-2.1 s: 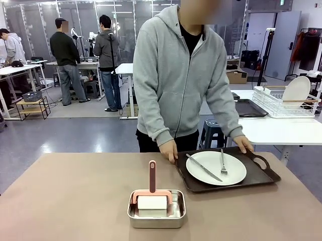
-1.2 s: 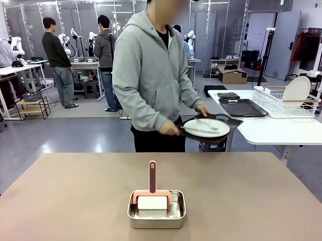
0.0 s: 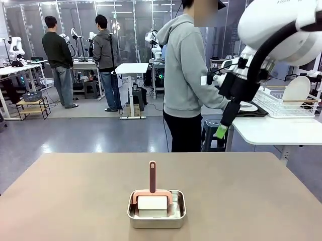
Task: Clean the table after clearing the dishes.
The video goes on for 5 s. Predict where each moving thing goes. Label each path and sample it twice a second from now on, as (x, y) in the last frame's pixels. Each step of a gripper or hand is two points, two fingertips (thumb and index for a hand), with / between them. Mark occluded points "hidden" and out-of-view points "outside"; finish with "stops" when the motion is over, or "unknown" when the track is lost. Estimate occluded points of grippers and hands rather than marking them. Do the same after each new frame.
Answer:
hand on the left: (232, 108)/(230, 112) outside outside outside (245, 102)/(242, 105) outside outside outside outside outside outside
robot's right gripper: (221, 131)/(218, 137) (221, 134)/(218, 142) (220, 133)/(217, 141) (189, 152)/(187, 164) (175, 156)/(175, 169) (161, 163)/(162, 176) (155, 166)/(155, 177) (154, 171)/(154, 180) (152, 177)/(153, 181) (153, 180)/(153, 180) (153, 175)/(153, 177)

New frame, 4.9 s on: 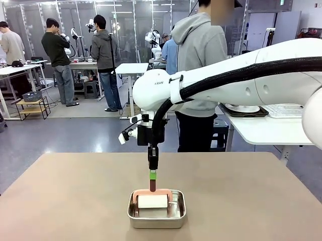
pink lint roller: (153, 191) (169, 173) (185, 155) (195, 161) (205, 167) (208, 172) (204, 174) (200, 182) (209, 182) (218, 181) (227, 181)
hand on the left: outside outside outside outside outside (253, 83)/(255, 86) (249, 107)/(247, 112) (250, 102)/(249, 105) (257, 99)/(257, 102) (264, 95)/(264, 99) (271, 92)/(271, 95)
robot's right gripper: (153, 178)/(153, 179) (161, 149)/(160, 151) (191, 140)/(188, 141) (220, 156)/(215, 154) (219, 158)/(215, 156) (219, 162)/(215, 159) (216, 166)/(213, 163) (212, 174)/(209, 171) (219, 176)/(216, 173) (241, 176)/(237, 173) (261, 173)/(256, 170)

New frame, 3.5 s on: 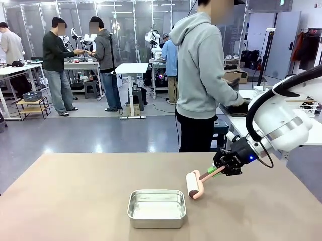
pink lint roller: (200, 182) (209, 182) (218, 181) (227, 181) (236, 181) (245, 180) (254, 180) (263, 179) (274, 171) (286, 161) (298, 151)
hand on the left: (250, 102)/(249, 105) (257, 99)/(257, 102) (264, 95)/(264, 99) (271, 92)/(271, 95) (278, 89)/(279, 92) (286, 85)/(286, 89) (293, 82)/(294, 85) (300, 78)/(301, 82) (292, 86)/(292, 90) (279, 97)/(279, 102) (267, 107)/(265, 113)
robot's right gripper: (212, 174)/(209, 171) (219, 176)/(216, 173) (241, 176)/(237, 173) (261, 173)/(256, 170) (261, 173)/(257, 170) (261, 173)/(257, 170) (261, 169)/(256, 167) (271, 168)/(266, 166) (291, 165)/(286, 164) (299, 156)/(294, 155) (308, 134)/(302, 134)

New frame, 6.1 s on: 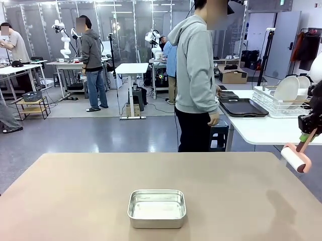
pink lint roller: (299, 153) (290, 144) (275, 140) (236, 150) (196, 160) (166, 169) (167, 170) (164, 179) (159, 186) (156, 190) (157, 192)
hand on the left: (213, 122)/(209, 125) (213, 121)/(209, 125) (207, 122)/(203, 126) (174, 126)/(171, 130) (141, 130)/(139, 135) (118, 133)/(116, 138) (129, 135)/(128, 139) (135, 143)/(134, 148) (134, 148)/(132, 153) (125, 148)/(123, 153) (125, 149)/(123, 153)
hand on the right: (219, 91)/(222, 94) outside outside outside outside outside outside outside (188, 149)/(191, 153) (179, 149)/(181, 153) (178, 149)/(181, 153)
robot's right gripper: (307, 140)/(301, 139) (307, 140)/(301, 139) (282, 118)/(278, 119) (206, 113)/(205, 116) (168, 147)/(169, 151) (166, 152)/(167, 156) (170, 155)/(171, 159) (168, 171)/(168, 175) (158, 171)/(158, 175) (155, 176)/(155, 179) (157, 179)/(156, 182)

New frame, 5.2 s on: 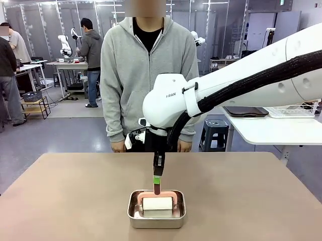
robot's right gripper: (157, 179)/(156, 183) (157, 174)/(156, 184) (157, 165)/(156, 177) (158, 161)/(157, 175) (159, 160)/(157, 175) (159, 160)/(157, 175) (158, 159)/(157, 173) (158, 133)/(150, 137) (193, 125)/(195, 111) (263, 143)/(268, 124) outside

